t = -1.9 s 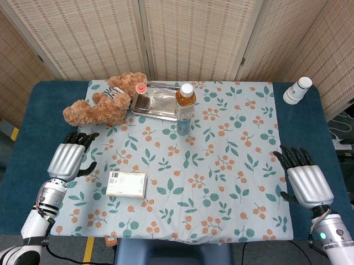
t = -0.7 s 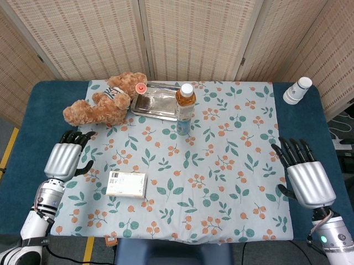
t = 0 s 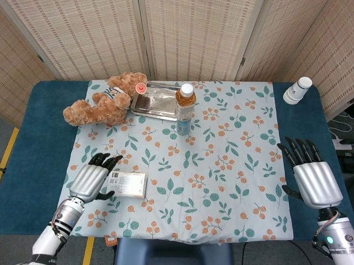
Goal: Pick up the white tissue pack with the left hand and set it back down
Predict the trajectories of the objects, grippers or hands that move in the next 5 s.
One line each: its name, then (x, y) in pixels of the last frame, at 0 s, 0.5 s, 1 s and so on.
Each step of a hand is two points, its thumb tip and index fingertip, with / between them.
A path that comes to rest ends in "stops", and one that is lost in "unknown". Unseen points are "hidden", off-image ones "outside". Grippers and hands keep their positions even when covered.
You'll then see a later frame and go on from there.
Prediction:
white tissue pack: (127, 184) (127, 184) (127, 184) (127, 184) (126, 185) (131, 182) (144, 166) (149, 154) (146, 155) (146, 158) (145, 160)
left robot hand: (114, 192)/(123, 156) (132, 199)/(141, 163) (136, 199)/(144, 165) (138, 200)/(146, 167) (137, 200)/(145, 170) (141, 195)/(147, 169) (152, 178)/(150, 151) (153, 163)/(143, 139) (150, 162)/(137, 140) (149, 167)/(138, 144) (148, 169)/(137, 147)
right robot hand: (282, 186)/(277, 144) (284, 186)/(279, 144) (286, 185)/(282, 143) (287, 185)/(284, 143) (288, 184)/(284, 143) (289, 184)/(285, 142) (286, 186)/(282, 144) (285, 186)/(280, 144) (284, 186)/(279, 145) stops

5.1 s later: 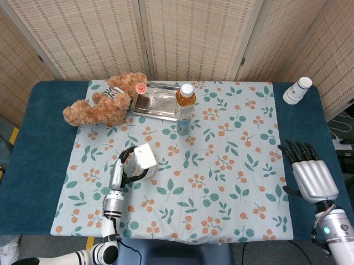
white tissue pack: (145, 161) (144, 162) (141, 163) stops
left robot hand: (148, 169)/(137, 147) (149, 172)/(138, 145) (148, 171)/(132, 139) (147, 160)/(133, 124) (143, 170)/(142, 131) (144, 179)/(152, 140) (147, 178)/(152, 141) (146, 176)/(148, 139) (145, 175)/(147, 139) (142, 175)/(143, 139) (140, 175)/(139, 144)
right robot hand: (283, 187)/(277, 146) (282, 187)/(277, 146) (281, 188)/(275, 146) (282, 186)/(277, 145) (283, 186)/(278, 144) (285, 184)/(281, 142) stops

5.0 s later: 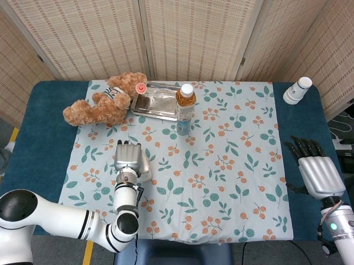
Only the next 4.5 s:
white tissue pack: (139, 165) (154, 154) (169, 141) (155, 146) (147, 155) (144, 160) (142, 162) (142, 165) (140, 166) (138, 166)
left robot hand: (140, 175)/(139, 144) (151, 166)/(150, 134) (159, 154)/(156, 126) (144, 160)/(141, 133) (136, 168)/(134, 143) (133, 173)/(132, 148) (132, 174)/(130, 150) (131, 177)/(127, 147) (130, 176)/(124, 143) (121, 156)/(117, 126)
right robot hand: (286, 183)/(284, 142) (287, 183)/(285, 142) (284, 185)/(280, 145) (283, 187)/(277, 147) (283, 187)/(277, 147) (283, 187)/(277, 147) (282, 187)/(277, 148) (283, 186)/(278, 147) stops

